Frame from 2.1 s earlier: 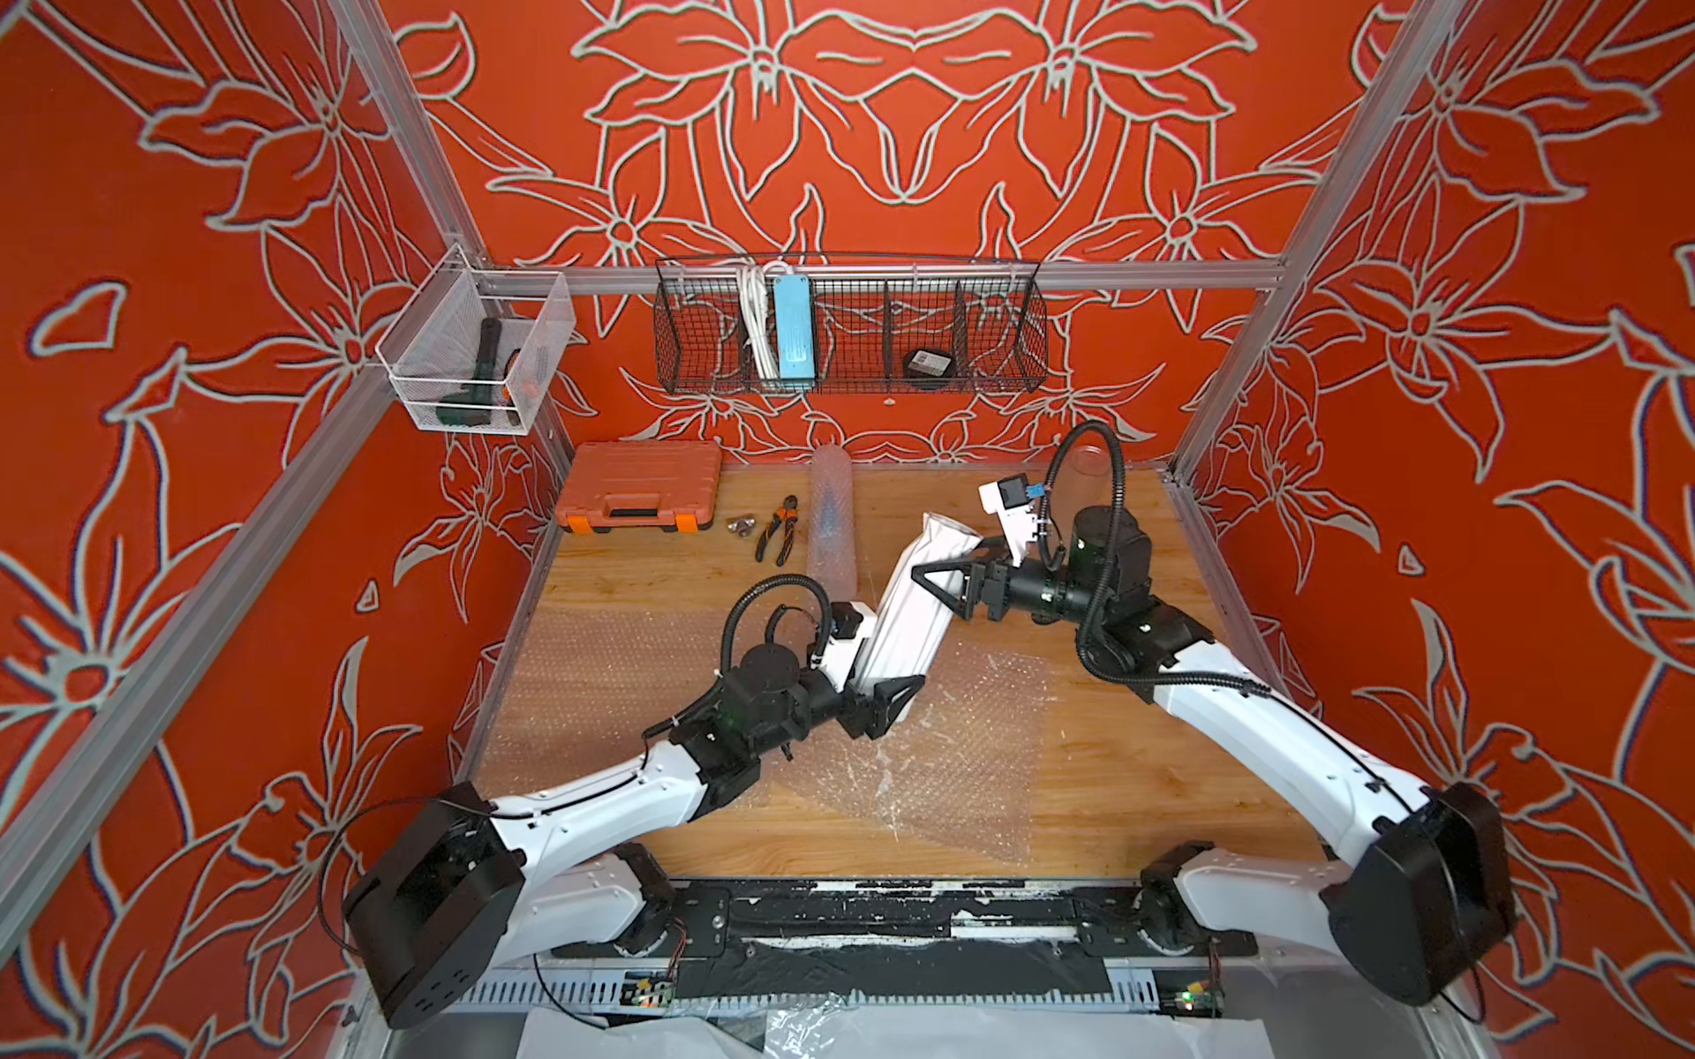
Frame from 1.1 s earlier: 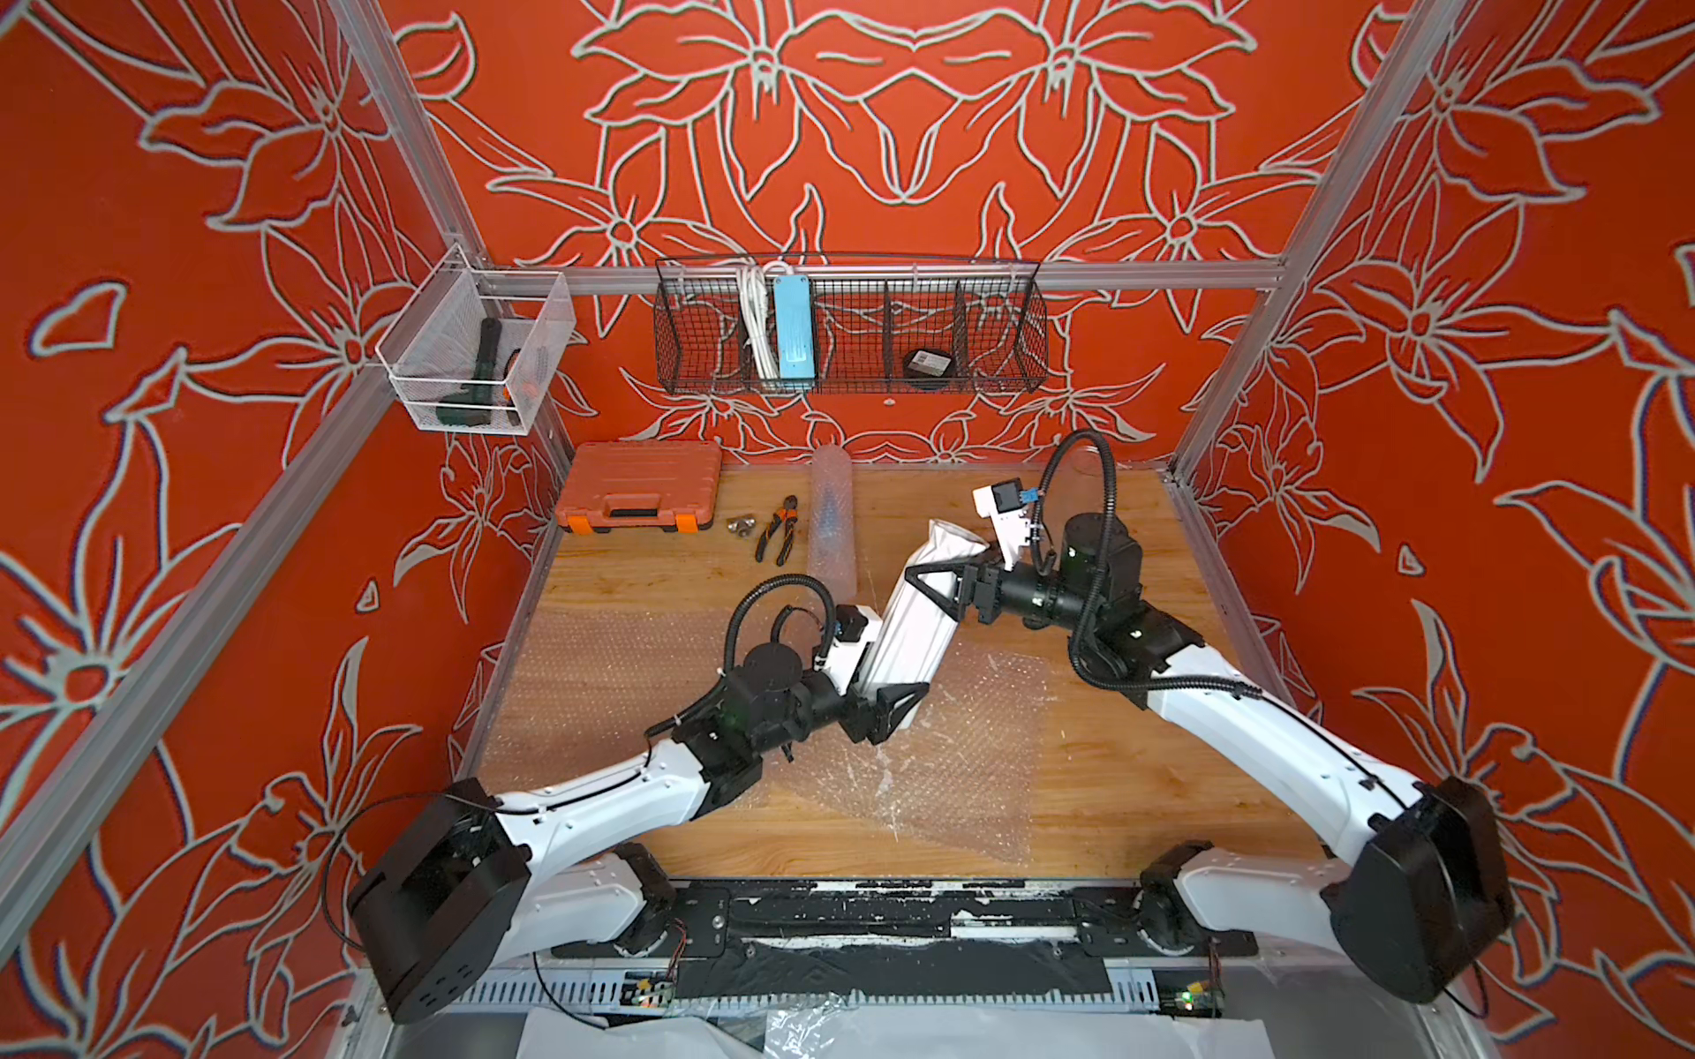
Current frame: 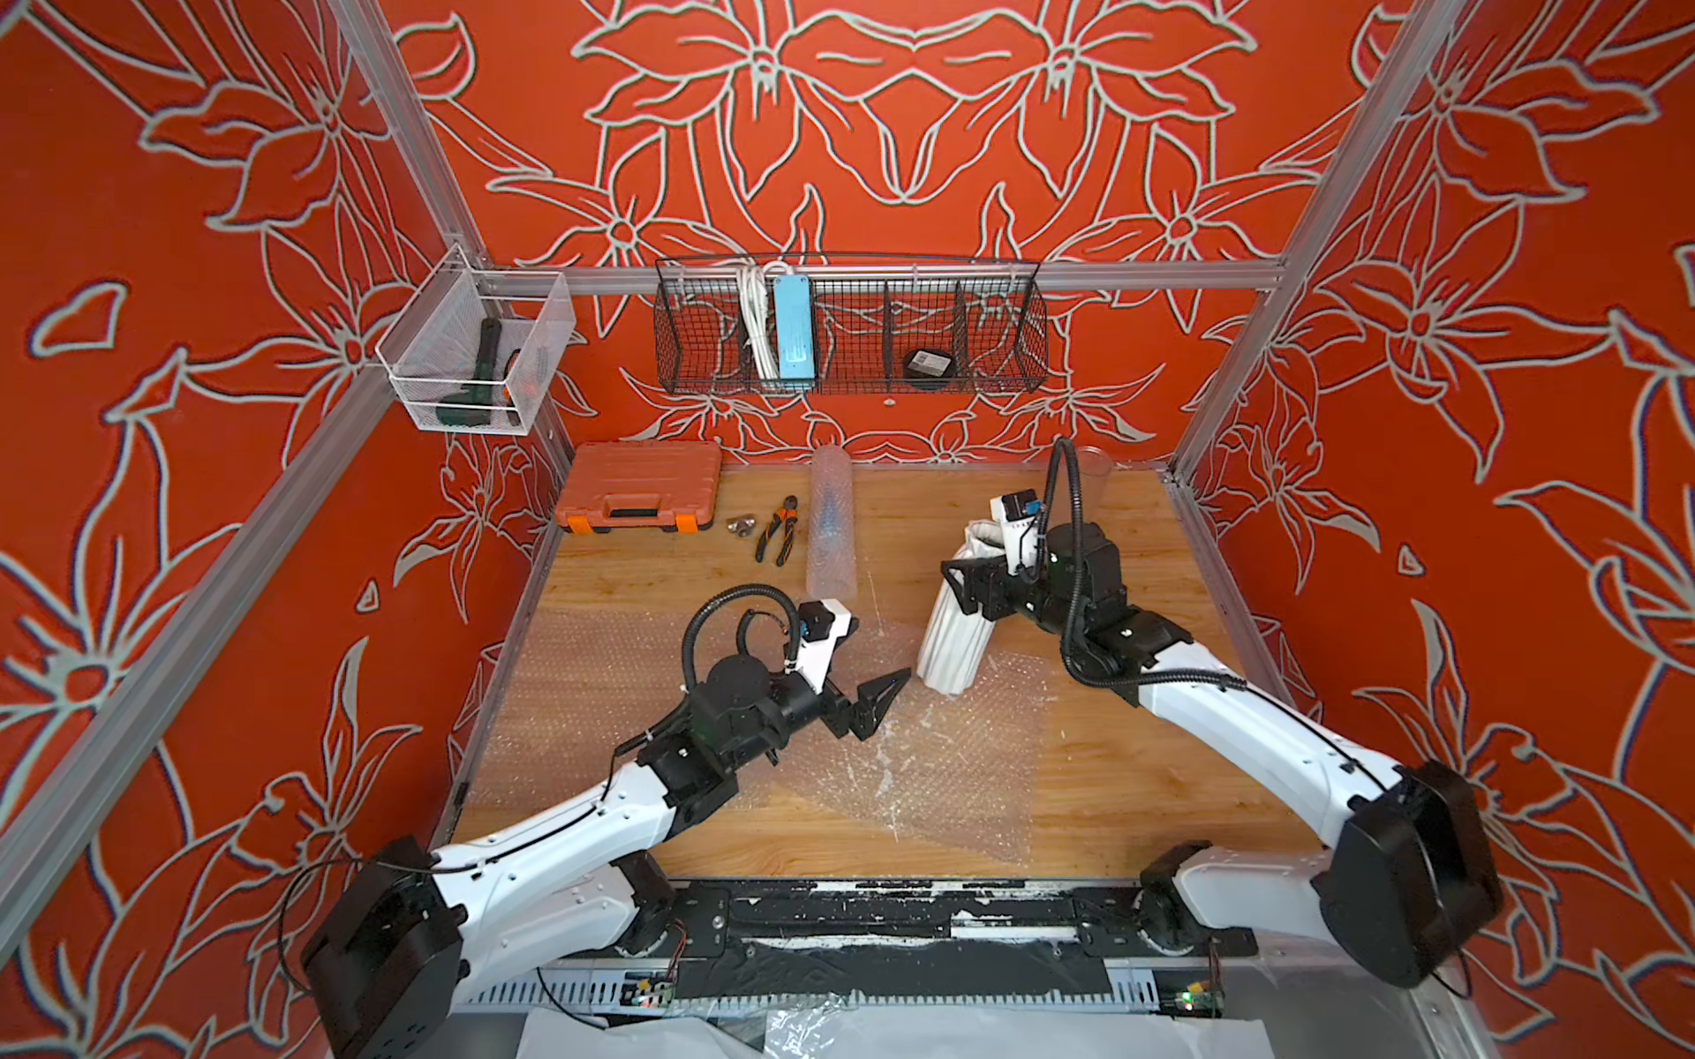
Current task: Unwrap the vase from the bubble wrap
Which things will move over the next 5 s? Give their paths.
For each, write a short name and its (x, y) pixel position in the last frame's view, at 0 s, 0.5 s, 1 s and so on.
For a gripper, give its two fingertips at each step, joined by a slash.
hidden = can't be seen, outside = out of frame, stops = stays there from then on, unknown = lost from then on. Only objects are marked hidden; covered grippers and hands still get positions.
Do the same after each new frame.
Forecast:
white ribbed vase: (967, 606) (988, 558) (991, 515) (997, 487) stops
left gripper: (911, 670)/(877, 680) (884, 679)/(857, 694) (876, 688)/(853, 701) (874, 694)/(853, 704) (874, 694)/(853, 704) (874, 694)/(853, 704) (874, 694)/(853, 704) (874, 694)/(853, 704) (871, 698)/(852, 707) (864, 689)/(844, 700) (840, 668)/(827, 676)
right gripper: (940, 567)/(972, 551) (959, 521)/(991, 510) (962, 478)/(996, 471) (970, 450)/(1002, 445) (979, 449)/(1010, 443) (980, 446)/(1012, 440) (980, 442)/(1012, 437) (983, 439)/(1014, 434) (989, 437)/(1017, 428) (1003, 437)/(1023, 423) (1031, 482)/(1036, 452)

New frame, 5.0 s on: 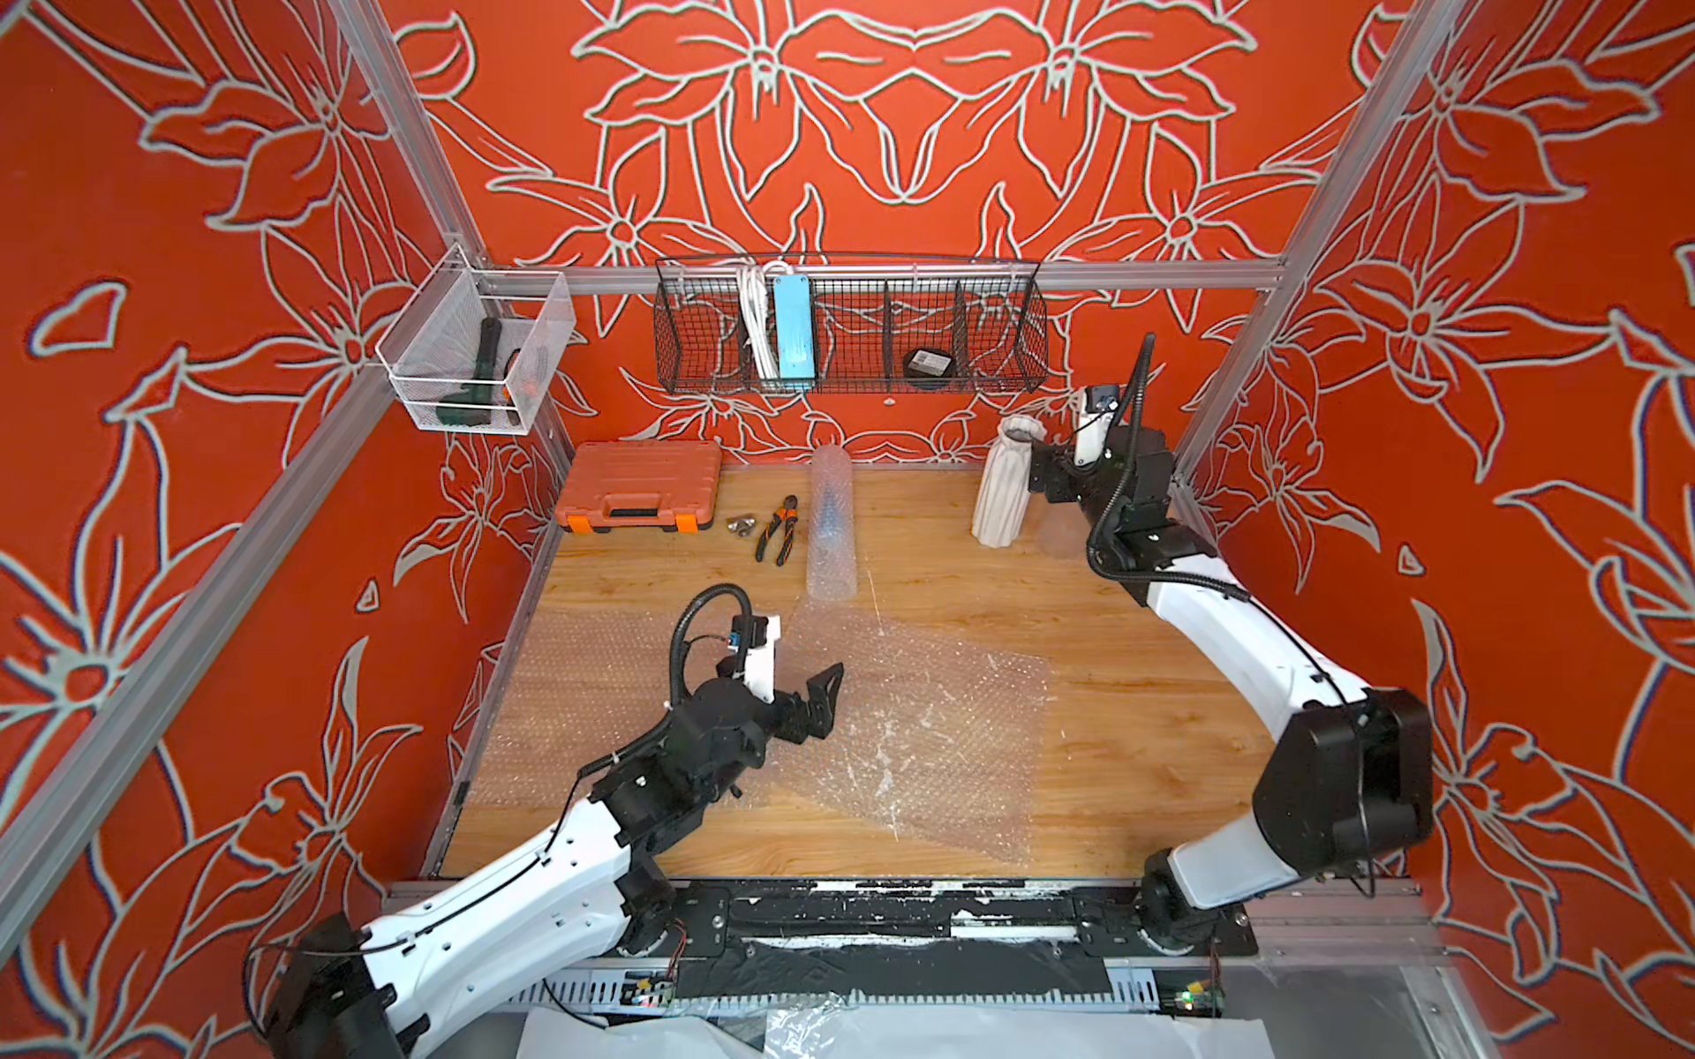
left gripper: (842, 665)/(829, 675) (805, 720)/(802, 691) (781, 736)/(776, 709) (773, 741)/(771, 728) (781, 720)/(779, 707) (781, 694)/(779, 678) (782, 721)/(780, 705) (781, 727)/(777, 710) (769, 728)/(762, 705) (826, 649)/(824, 616) (860, 587)/(857, 551)
right gripper: (1030, 477)/(1035, 447) (1043, 551)/(1041, 511) (1049, 569)/(1041, 527) (1051, 572)/(1043, 527) (1051, 572)/(1043, 527) (1051, 572)/(1043, 527) (1046, 593)/(1035, 552) (1019, 672)/(997, 638) (1006, 691)/(982, 659) stops

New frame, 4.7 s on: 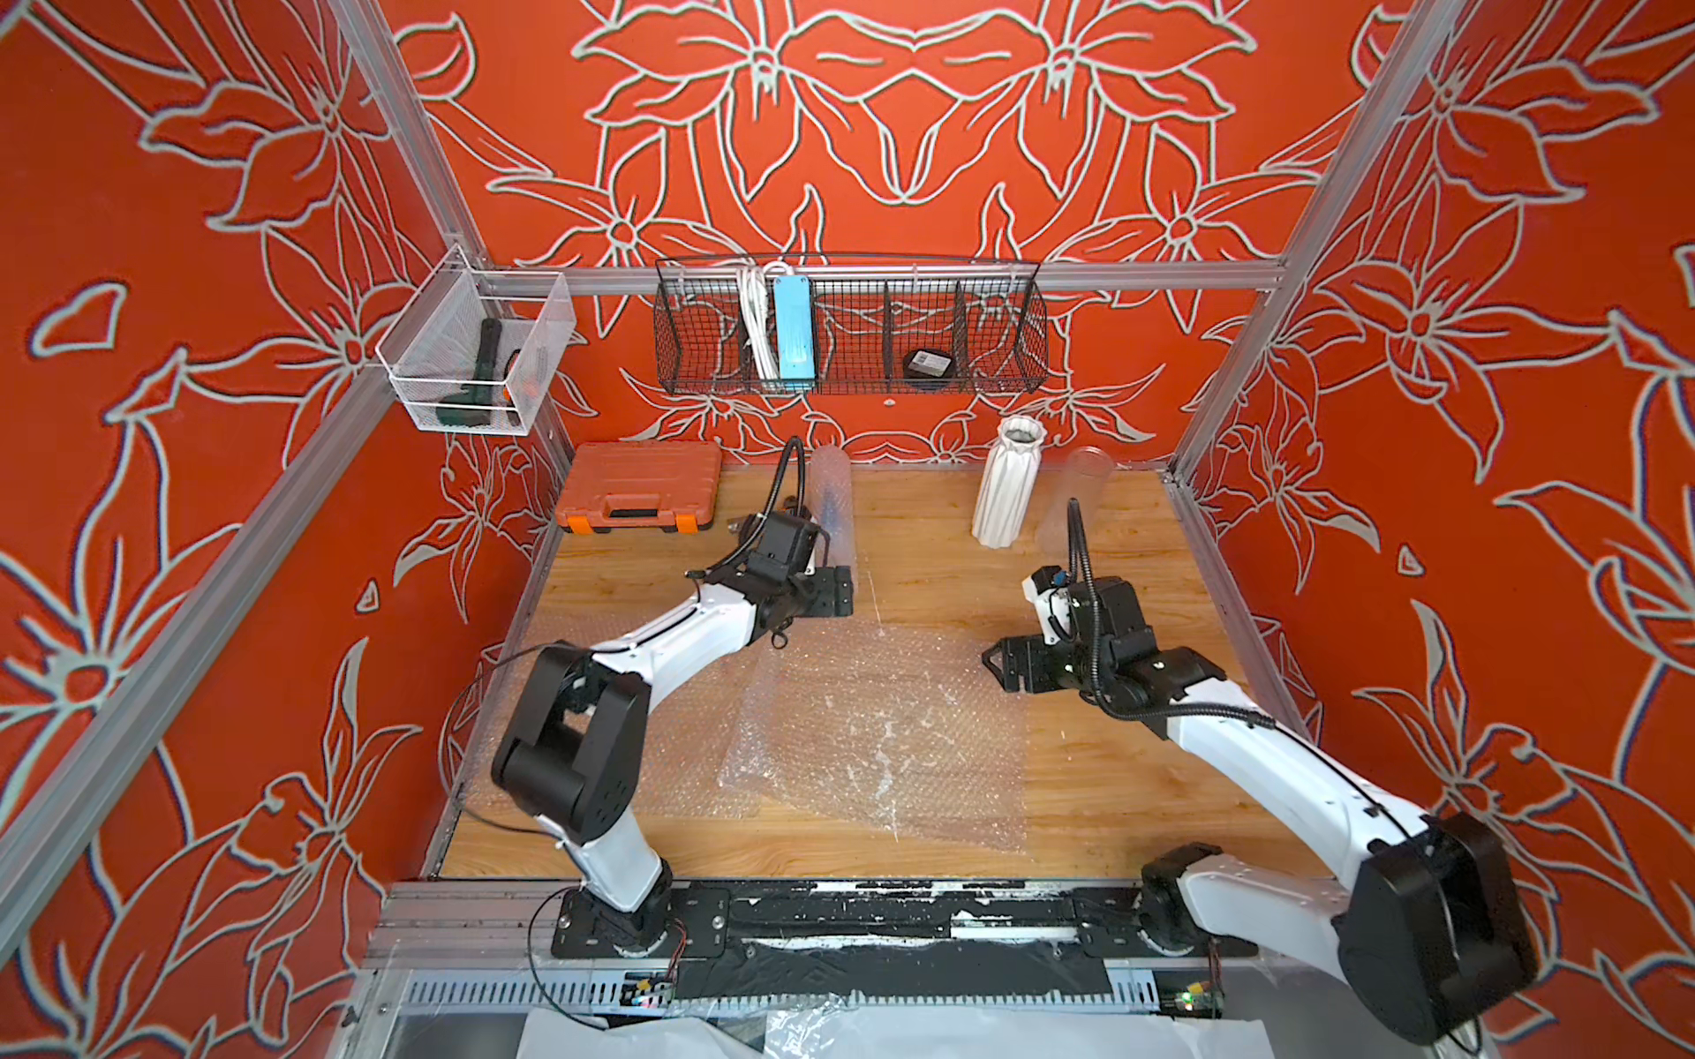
bubble-wrapped blue vase: (832, 522) (832, 522) (832, 522) (833, 522) (834, 523) (831, 530) (832, 535) (839, 617) (835, 687) (846, 699) (857, 707)
left gripper: (853, 612)/(850, 572) (867, 566)/(862, 532) (877, 538)/(870, 507) (878, 534)/(862, 504) (869, 539)/(840, 517) (858, 550)/(821, 534) (859, 557)/(822, 541) (865, 645)/(835, 623) (864, 714)/(848, 684) (872, 723)/(865, 691) (888, 725)/(886, 691)
right gripper: (1004, 688)/(980, 657) (1004, 688)/(980, 655) (1004, 694)/(980, 659) (1004, 698)/(980, 665) (1004, 699)/(978, 667) (1005, 701)/(979, 668) (1006, 706)/(980, 672) (1002, 707)/(975, 672) (983, 718)/(959, 693) (965, 698)/(944, 680) (976, 691)/(957, 670)

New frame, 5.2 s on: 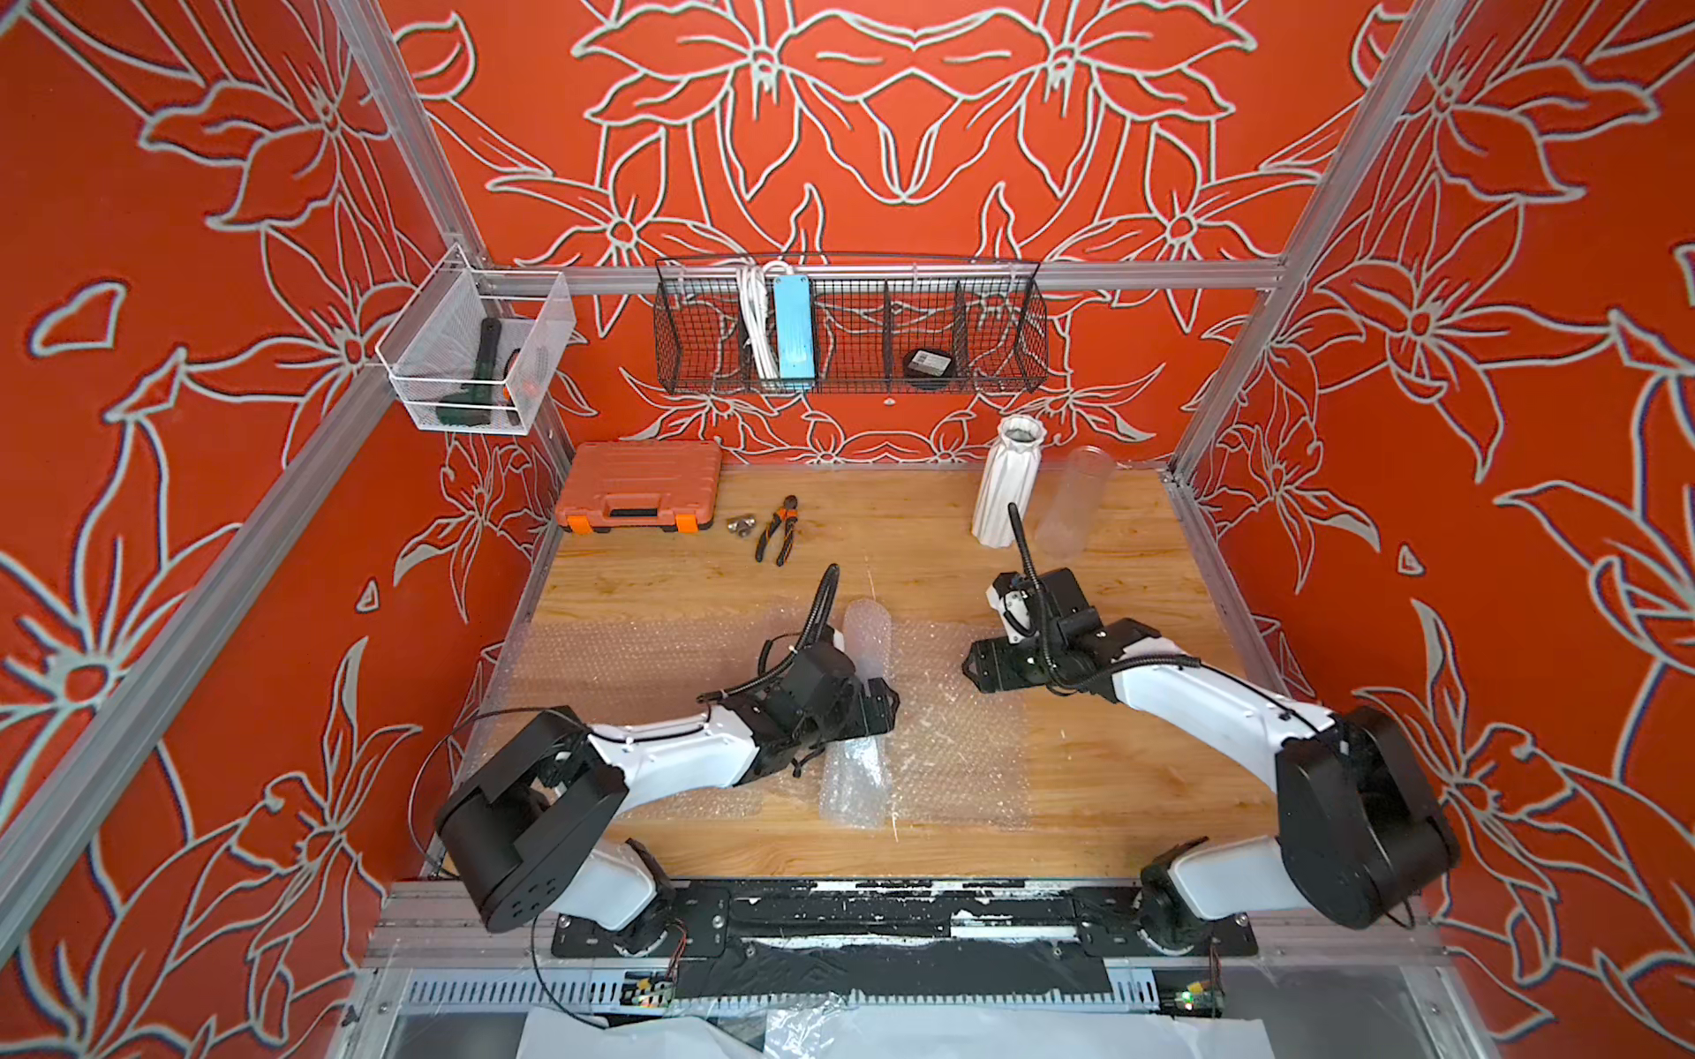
left gripper: (893, 725)/(893, 691) (872, 717)/(886, 675) (852, 715)/(868, 681) (850, 711)/(868, 680) (850, 704)/(866, 672) (850, 710)/(863, 680) (858, 707)/(879, 678) stops
right gripper: (980, 688)/(961, 667) (958, 692)/(931, 669) (936, 695)/(907, 673) (922, 688)/(894, 667) (919, 688)/(893, 670) (916, 688)/(890, 670) (916, 688)/(890, 670) (908, 678)/(885, 659) (895, 678)/(877, 659) stops

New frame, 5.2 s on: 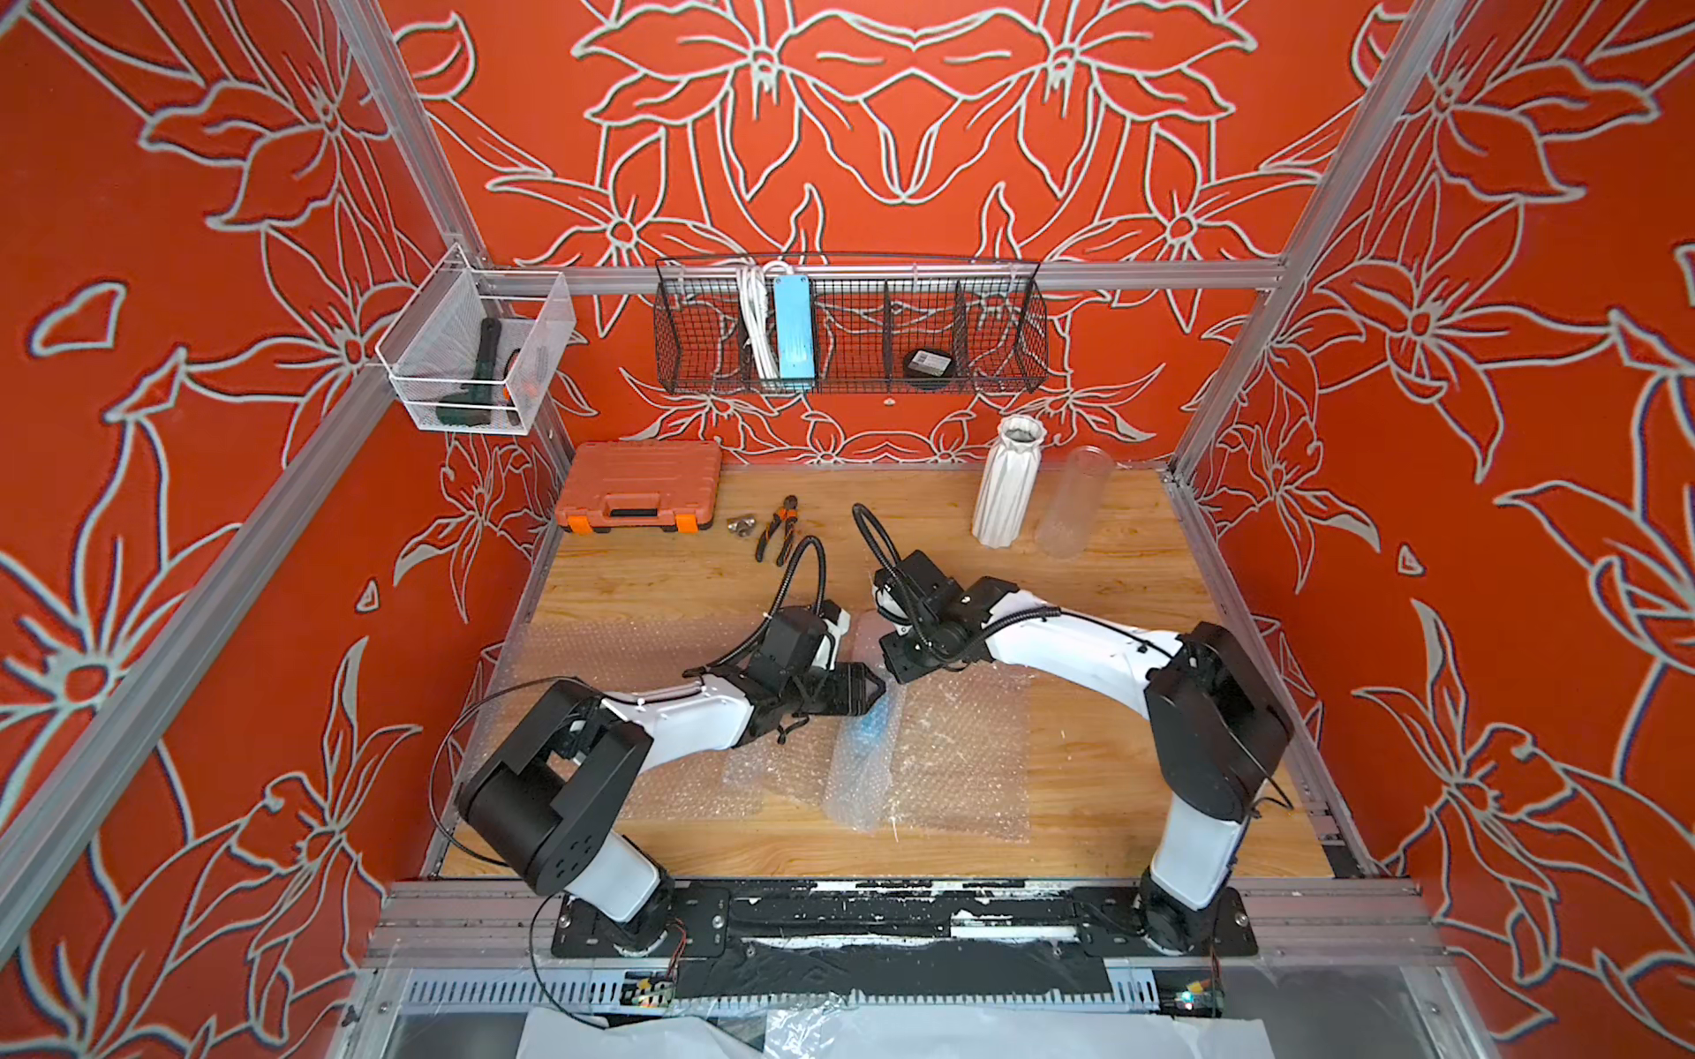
bubble-wrapped blue vase: (866, 717) (866, 717) (868, 717) (868, 715) (867, 710) (866, 706) (875, 711) (889, 722) (895, 735) stops
clear bubble wrap sheet: (887, 733) (887, 733) (887, 733) (887, 733) (887, 732) (887, 731) (899, 732) (918, 733) (931, 743) stops
clear bubble wrap sheet: (633, 717) (633, 717) (633, 717) (635, 713) (637, 706) (640, 699) (647, 714) (656, 745) (657, 759) stops
right gripper: (898, 683)/(882, 659) (900, 683)/(885, 659) (897, 687)/(881, 659) (899, 688)/(884, 658) (907, 687)/(891, 656) (914, 686)/(898, 655) (919, 680)/(903, 650) (924, 670)/(908, 644) (929, 678)/(906, 651) (928, 704)/(901, 681) (927, 735)/(896, 716)

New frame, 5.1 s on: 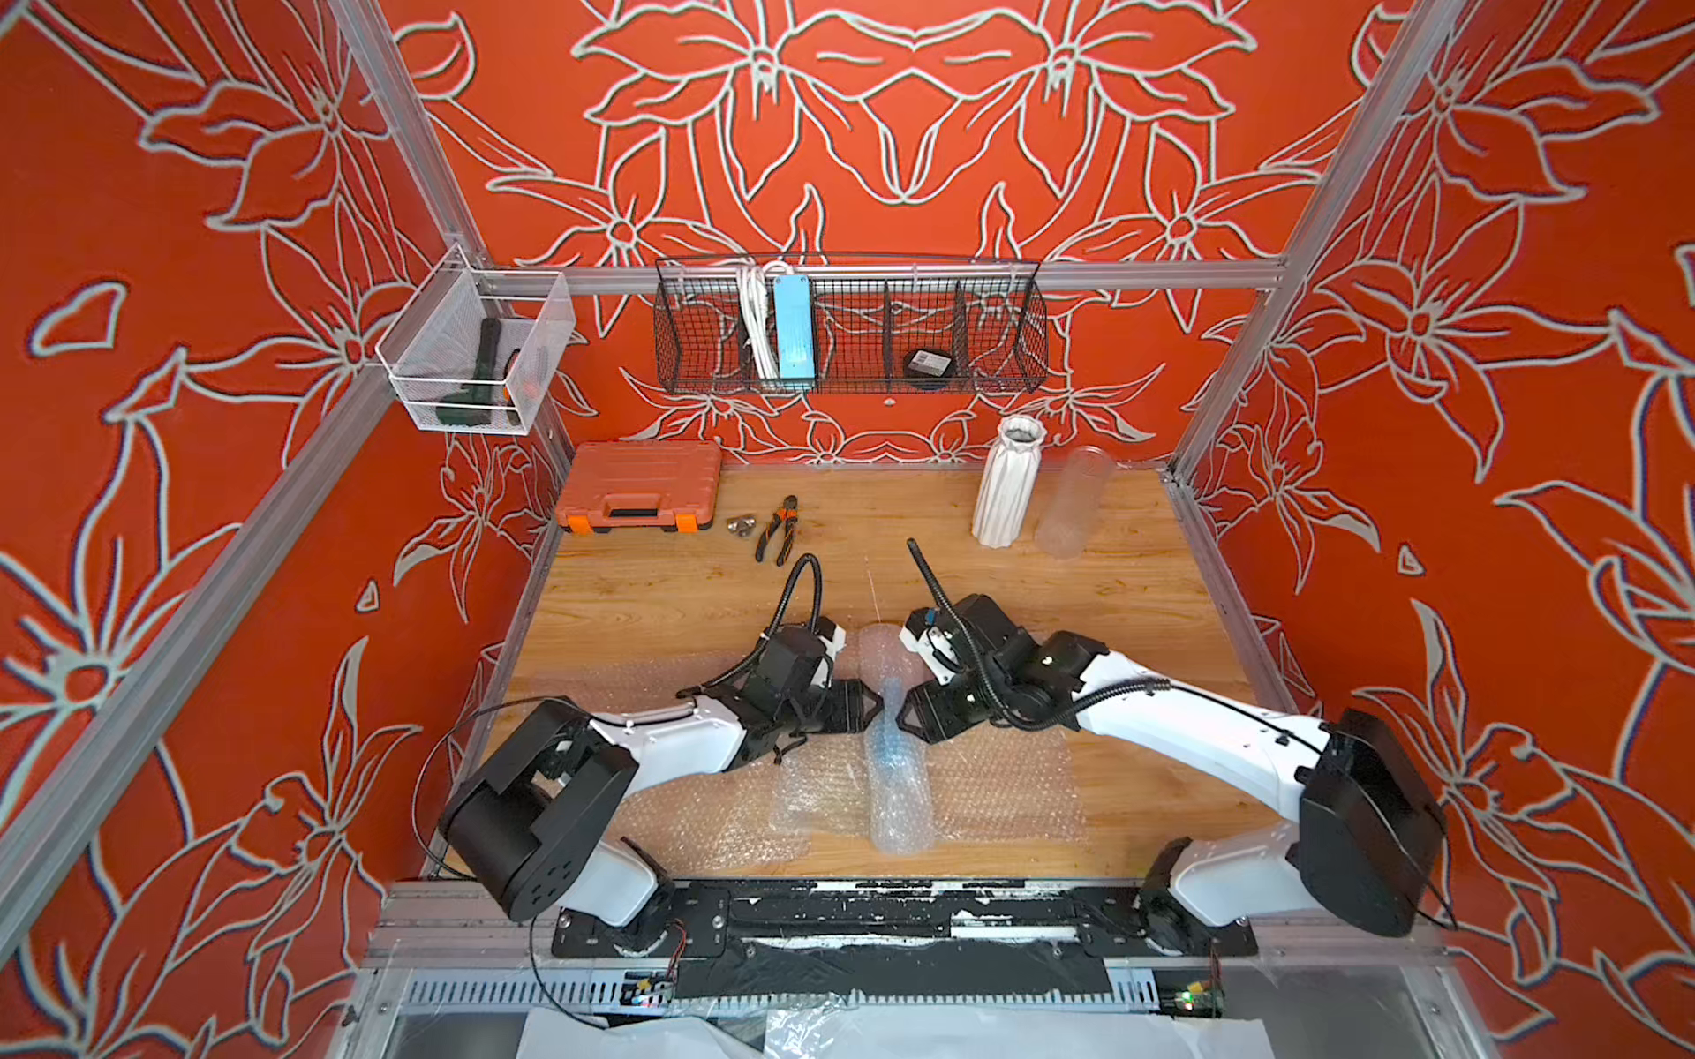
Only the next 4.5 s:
right gripper: (927, 741)/(895, 723) (922, 749)/(895, 730) (922, 752)/(895, 733) (923, 750)/(900, 730) (924, 749)/(903, 728) (928, 752)/(907, 731) (937, 758)/(916, 735) (938, 765)/(921, 738) (945, 773)/(929, 739) (952, 778)/(936, 739)

